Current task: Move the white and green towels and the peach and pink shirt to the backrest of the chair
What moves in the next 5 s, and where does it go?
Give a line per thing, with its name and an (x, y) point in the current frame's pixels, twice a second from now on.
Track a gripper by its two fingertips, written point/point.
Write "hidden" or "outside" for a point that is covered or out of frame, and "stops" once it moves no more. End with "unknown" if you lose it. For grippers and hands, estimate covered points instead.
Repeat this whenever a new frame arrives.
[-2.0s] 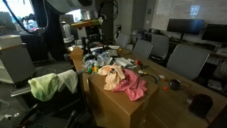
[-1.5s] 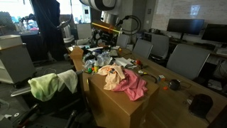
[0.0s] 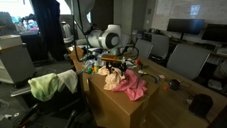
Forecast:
peach shirt: (112, 76) (112, 76) (112, 76) (112, 77) (112, 77) (112, 77) (113, 74) (113, 70) (109, 67) (102, 64) (92, 70)
gripper: (122, 75)/(111, 74) (122, 79)/(111, 77) (121, 81)/(111, 79) (121, 83)/(110, 80) (119, 83)/(111, 81) (115, 83)/(114, 83) (117, 76)/(117, 76) (116, 60)/(116, 60) (109, 48)/(109, 48) (103, 39)/(102, 39) (94, 38)/(93, 38)

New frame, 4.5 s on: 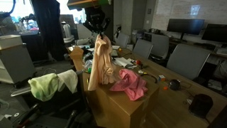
peach shirt: (102, 64) (91, 70) (80, 77) (67, 76) (56, 75) (51, 74) (47, 75) (46, 78) (46, 81) (47, 83) (48, 86)
gripper: (102, 39)/(102, 39) (93, 39)/(93, 39) (80, 43)/(80, 43) (63, 42)/(62, 43) (49, 42)/(48, 42) (37, 38)/(36, 38) (35, 42)/(34, 42) (31, 49)/(30, 49) (27, 55)/(27, 55) (33, 60)/(29, 60) (42, 58)/(29, 59)

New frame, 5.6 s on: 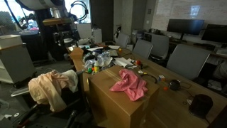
gripper: (77, 47)/(64, 49) (109, 48)/(96, 48) (123, 61)/(111, 56) (130, 70)/(120, 63) (143, 77)/(132, 70) (149, 83)/(138, 75) (148, 89)/(137, 81) (144, 95)/(134, 86) (142, 98)/(133, 89) stops

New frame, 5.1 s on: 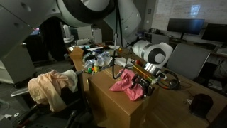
pink shirt: (129, 85) (129, 84) (128, 84) (128, 84) (129, 84) (131, 86) (132, 87) (121, 79) (108, 71) (94, 72) (84, 75)
gripper: (142, 99)/(132, 89) (142, 99)/(133, 90) (140, 98)/(135, 94) (137, 95)/(137, 95) (142, 90)/(141, 90) (144, 77)/(143, 77) (138, 66)/(137, 66) (126, 53)/(125, 53) (111, 44)/(109, 44) (95, 41)/(94, 41) (80, 44)/(79, 44)

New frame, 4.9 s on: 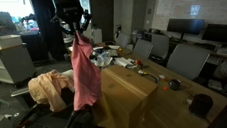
pink shirt: (86, 75) (71, 76) (61, 77) (52, 79) (44, 81) (45, 84) (46, 86) (47, 87) stops
gripper: (82, 43)/(81, 44) (64, 47)/(63, 48) (50, 49)/(49, 49) (42, 47)/(41, 48) (31, 43)/(30, 43) (32, 45)/(31, 45) (41, 60)/(40, 60) (43, 67)/(42, 68) (48, 68)/(42, 70) (55, 63)/(42, 69) (65, 53)/(53, 62)

